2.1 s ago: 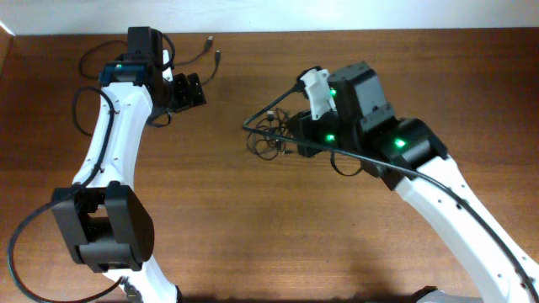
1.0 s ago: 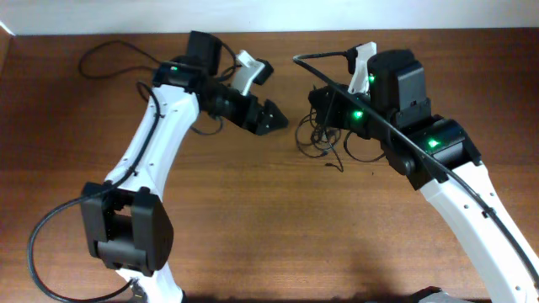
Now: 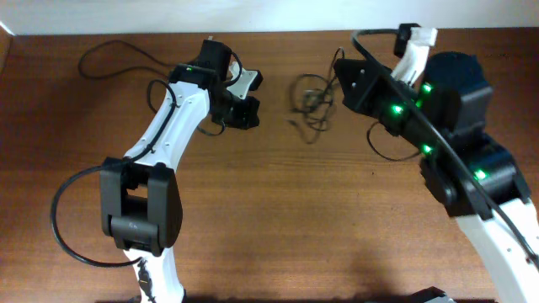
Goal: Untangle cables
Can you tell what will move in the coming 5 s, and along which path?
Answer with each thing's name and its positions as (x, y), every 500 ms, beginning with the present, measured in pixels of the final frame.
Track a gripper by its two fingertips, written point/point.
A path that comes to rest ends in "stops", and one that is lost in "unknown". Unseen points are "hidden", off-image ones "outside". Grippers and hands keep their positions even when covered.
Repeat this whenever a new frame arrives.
black USB cable: (316, 99) (336, 132) (307, 131) (294, 117) (287, 107) (283, 99) (269, 92) (261, 90) (274, 95) (263, 81) (270, 82)
thin black coiled cable: (312, 105) (344, 141) (309, 145) (292, 132) (286, 131) (282, 136) (268, 141) (261, 150) (280, 168) (259, 138) (271, 136)
robot's left gripper: (257, 123)/(258, 123) (271, 117)/(286, 121) (287, 118)/(305, 130) (289, 115)/(289, 115) (223, 107)/(223, 107) (276, 75)/(276, 75) (254, 7)/(254, 7) outside outside outside outside
robot's right gripper: (338, 65)/(338, 65) (324, 82)/(324, 82) (307, 82)/(307, 82) (303, 84)/(303, 84) (385, 50)/(385, 50) (355, 86)/(376, 95) (329, 90)/(359, 103) (328, 92)/(359, 104) (323, 102)/(360, 112) (262, 156)/(285, 160) (293, 144)/(299, 147)

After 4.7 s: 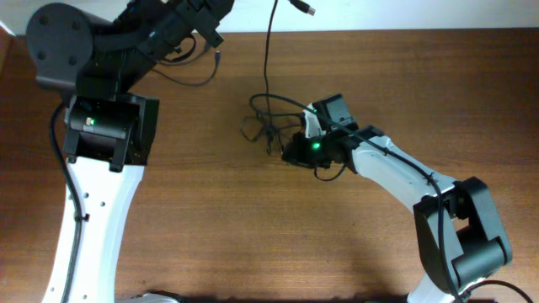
black USB cable: (268, 80) (271, 83) (273, 87) (270, 91) (276, 100) (278, 125) (272, 144) (271, 143) (275, 144) stops
thin black coiled cable: (264, 131) (277, 140) (277, 161) (277, 175) (286, 179) (312, 169) (333, 157) (342, 160) (364, 170) (376, 176) (377, 176)
robot's left gripper: outside outside outside outside outside (206, 37)/(206, 37) (203, 90)/(214, 87) (222, 95)/(243, 92) (262, 126)/(295, 124) (249, 151)/(284, 139) (272, 155)/(298, 144)
robot's right gripper: (281, 157)/(284, 157) (284, 133)/(297, 143) (280, 125)/(301, 143) (269, 140)/(286, 149) (284, 164)/(284, 164) (331, 143)/(331, 143) (358, 109)/(358, 109) (370, 126)/(370, 126) (372, 138)/(405, 164) (362, 142)/(394, 168) (360, 138)/(391, 165)

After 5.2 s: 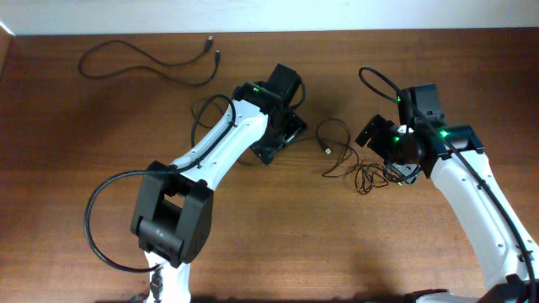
black USB cable: (278, 145) (278, 145) (278, 145) (278, 145) (278, 145) (278, 135) (315, 117) (300, 94) (243, 69) (236, 76) (211, 76)
thin black coiled cable: (378, 177) (387, 184) stops
robot's left gripper: (273, 156)/(296, 134) (291, 163)/(306, 136) (290, 146)/(295, 141) (279, 114)/(309, 106) (282, 127)/(295, 146) (293, 134)/(293, 134) (332, 75)/(332, 75) (289, 50)/(289, 50) (175, 16)/(175, 16) (153, 15)/(153, 15) (117, 19)/(117, 19)
robot's right gripper: (360, 138)/(391, 165) (360, 142)/(392, 168) (360, 142)/(392, 169) (357, 144)/(390, 170) (354, 142)/(387, 167) (354, 142)/(386, 168) (331, 122)/(360, 145) (376, 139)/(410, 161) (318, 129)/(350, 129) (345, 144)/(384, 147) (324, 134)/(359, 134)

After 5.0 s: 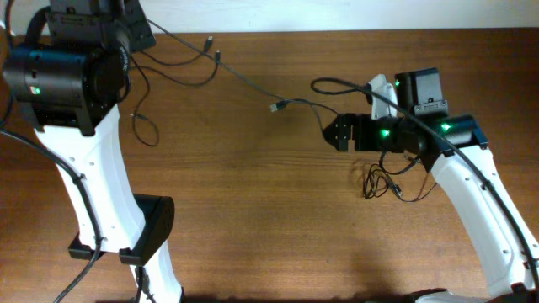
black USB cable: (211, 76) (122, 84) (184, 89) (248, 97) (226, 97) (221, 97) (244, 97) (243, 95) (244, 93) (194, 72) (147, 93)
robot's left gripper: (117, 19)/(117, 19) (104, 16)/(104, 16) (210, 22)/(210, 22) (219, 24)/(219, 24) (219, 24)/(219, 24) (220, 25)/(220, 25) (225, 26)/(225, 26) (226, 27)/(226, 27) (232, 29)/(232, 29) (118, 27)/(118, 27) (113, 26)/(113, 26)
robot's right gripper: (324, 134)/(359, 134) (328, 138)/(365, 141) (309, 133)/(342, 136) (289, 141)/(322, 139) (294, 141)/(331, 142) (288, 140)/(323, 138) (285, 138)/(321, 135) (295, 133)/(333, 131) (302, 130)/(341, 127) (336, 135)/(376, 142) (301, 132)/(336, 133)

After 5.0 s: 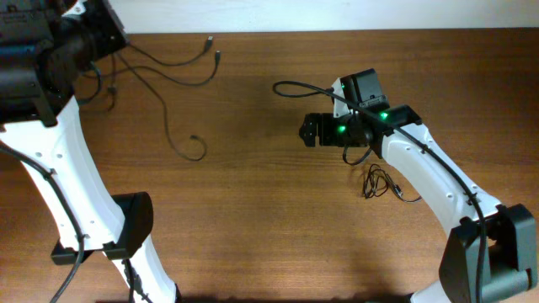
black USB cable: (147, 93) (229, 101) (251, 103) (259, 107) (258, 97) (257, 86) (262, 98) (265, 112) (261, 122) (261, 122) (265, 118)
robot's left gripper: (113, 26)/(113, 26) (227, 31)/(227, 31) (245, 34)/(245, 34) (255, 37)/(255, 37) (265, 42)/(265, 42) (172, 37)/(217, 36) (215, 39)/(256, 42) (249, 65)/(278, 50) (274, 86)/(295, 62) (311, 92)/(327, 75) (279, 70)/(279, 70)
robot's right gripper: (301, 132)/(336, 133) (284, 123)/(310, 125) (284, 125)/(300, 116) (250, 130)/(271, 114) (259, 108)/(261, 107) (284, 101)/(284, 101) (292, 80)/(292, 80) (271, 99)/(271, 99) (261, 112)/(261, 112) (261, 111)/(262, 111) (291, 117)/(291, 117)

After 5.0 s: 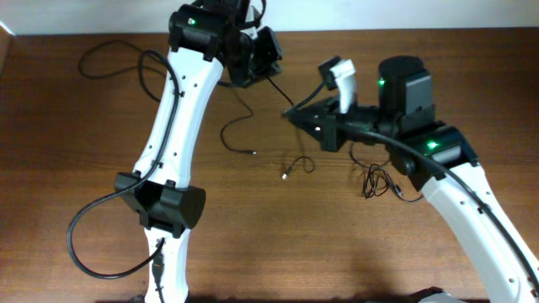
black USB cable: (265, 118) (255, 112) (238, 106) (180, 104) (123, 119) (108, 132) (112, 141) (114, 143) (119, 137) (129, 134) (139, 136)
robot's left gripper: (279, 70)/(279, 70) (248, 32)/(248, 32) (236, 15)/(236, 15) (137, 25)/(137, 25) (44, 78)/(44, 77) (11, 128)/(40, 96) (45, 128)/(66, 101) (110, 148)/(128, 128) (128, 127)/(145, 111) (128, 125)/(141, 115) (157, 134)/(157, 134)
robot's right gripper: (291, 117)/(291, 117) (312, 125)/(329, 119) (307, 130)/(336, 121) (306, 133)/(334, 124) stops

